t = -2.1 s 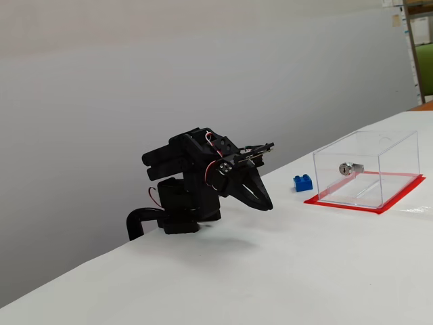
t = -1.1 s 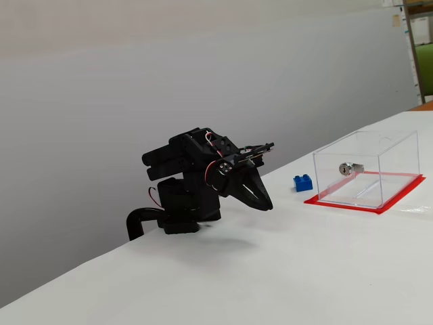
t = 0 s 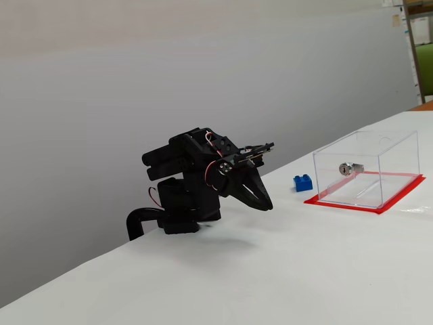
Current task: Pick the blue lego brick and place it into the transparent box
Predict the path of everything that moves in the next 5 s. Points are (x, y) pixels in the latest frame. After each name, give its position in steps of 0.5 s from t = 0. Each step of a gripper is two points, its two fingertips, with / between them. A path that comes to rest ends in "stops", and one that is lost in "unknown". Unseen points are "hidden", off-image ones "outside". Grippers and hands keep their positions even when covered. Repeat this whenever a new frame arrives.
gripper: (267, 222)/(267, 222) (267, 222)/(267, 222) (267, 222)/(267, 222) (267, 222)/(267, 222) (267, 222)/(267, 222) (267, 222)/(267, 222) (267, 222)/(267, 222) (272, 219)/(272, 219) (285, 207)/(285, 207) (277, 188)/(277, 188) (288, 170)/(288, 170)

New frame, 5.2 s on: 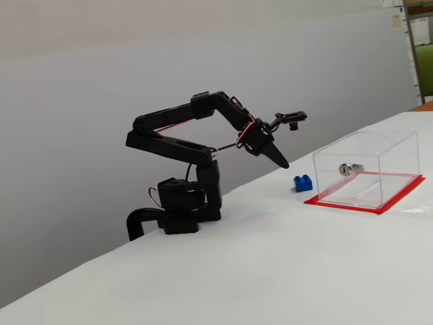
gripper: (287, 166)/(287, 166) (288, 160)/(288, 160) (291, 159)/(295, 165) (293, 159)/(297, 165) (300, 160)/(304, 167) (298, 163)/(302, 171) (296, 173)/(300, 180) (296, 179)/(299, 186) (300, 179)/(303, 186) stops

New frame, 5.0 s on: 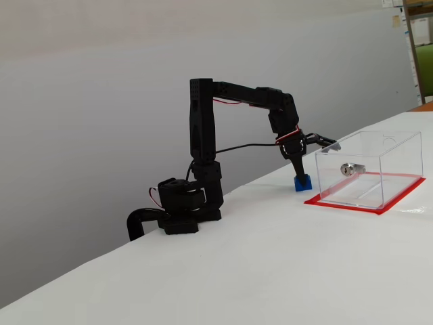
blue lego brick: (303, 183) (303, 183) (304, 180) (308, 167) (320, 135) (335, 112) (344, 110) (362, 135) (388, 173) (393, 180) (393, 180)
gripper: (302, 180)/(304, 184) (302, 180)/(304, 184) (301, 180)/(303, 183) (302, 167)/(306, 169) (314, 131)/(319, 133) (333, 108)/(337, 110) (344, 105)/(348, 107) (345, 114)/(348, 117) (348, 111)/(351, 115) (347, 111)/(349, 113) (345, 92)/(345, 92)

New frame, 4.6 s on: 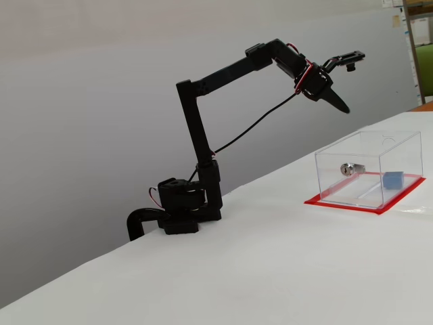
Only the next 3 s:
gripper: (347, 111)/(348, 112) (342, 88)/(342, 88) (302, 97)/(302, 97) (277, 135)/(277, 135) (274, 172)/(274, 173) (278, 206)/(278, 206) (271, 217)/(271, 217)

